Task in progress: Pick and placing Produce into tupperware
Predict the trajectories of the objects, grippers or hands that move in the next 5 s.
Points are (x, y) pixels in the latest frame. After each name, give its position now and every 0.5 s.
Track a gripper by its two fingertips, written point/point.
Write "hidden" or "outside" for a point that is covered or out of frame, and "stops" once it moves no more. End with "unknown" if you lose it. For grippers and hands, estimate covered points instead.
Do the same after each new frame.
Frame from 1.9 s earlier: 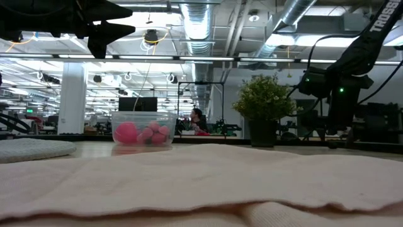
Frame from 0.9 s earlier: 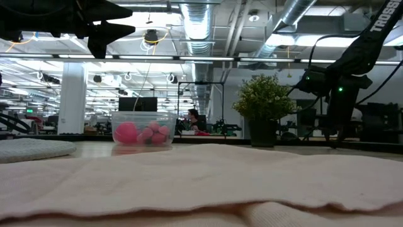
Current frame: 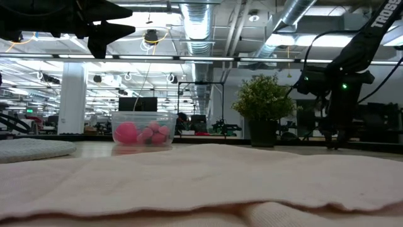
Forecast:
small dark produce: (332, 145) (333, 145) (333, 145) (333, 145) (333, 145) (333, 145) (320, 140) (298, 132) (269, 113) (232, 55) (198, 69)
robot's left gripper: (136, 28)/(133, 14) (136, 28)/(133, 14) (136, 27)/(132, 14) (136, 27)/(133, 14) (136, 28)/(133, 14) (136, 28)/(133, 14) (136, 28)/(132, 14) (136, 29)/(133, 15) (136, 29)/(133, 15) (125, 9)/outside (98, 1)/outside
robot's right gripper: (331, 151)/(339, 151) (332, 149)/(334, 149) (330, 148)/(352, 149) (324, 145)/(346, 147) (324, 146)/(342, 149) (327, 147)/(335, 148) (326, 150)/(334, 150) (309, 147)/(317, 148) (258, 104)/(264, 109) (227, 53)/(232, 59) (191, 66)/(195, 73)

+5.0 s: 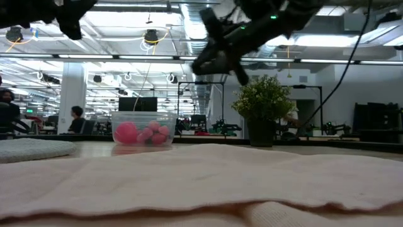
small dark produce: (198, 69) (157, 74) (152, 108) (145, 134) stops
robot's left gripper: (98, 1)/outside (100, 13)/outside (100, 12)/outside (100, 14)/(91, 1) (100, 16)/(91, 3) (101, 16)/(91, 3) (101, 18)/(92, 6) (102, 21)/(94, 9) (103, 22)/(95, 11) (105, 31)/(100, 21) (105, 34)/(100, 26)
robot's right gripper: (191, 66)/(195, 73) (152, 72)/(158, 77) (147, 93)/(155, 99) (140, 87)/(154, 95) (134, 19)/(149, 31) outside outside outside/(245, 15) outside (310, 2)/(301, 24) (334, 5)/(317, 25)

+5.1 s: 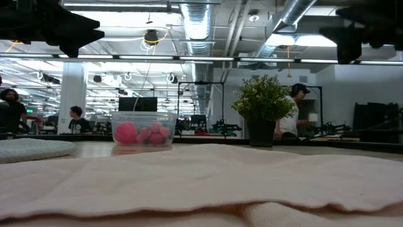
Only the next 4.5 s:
robot's left gripper: (105, 34)/(100, 26) (105, 39)/(103, 33) (108, 53)/(105, 48) (108, 55)/(102, 50) stops
robot's right gripper: (336, 14)/(319, 33) (331, 36)/(318, 50) (331, 47)/(316, 60) (327, 61)/(314, 72) stops

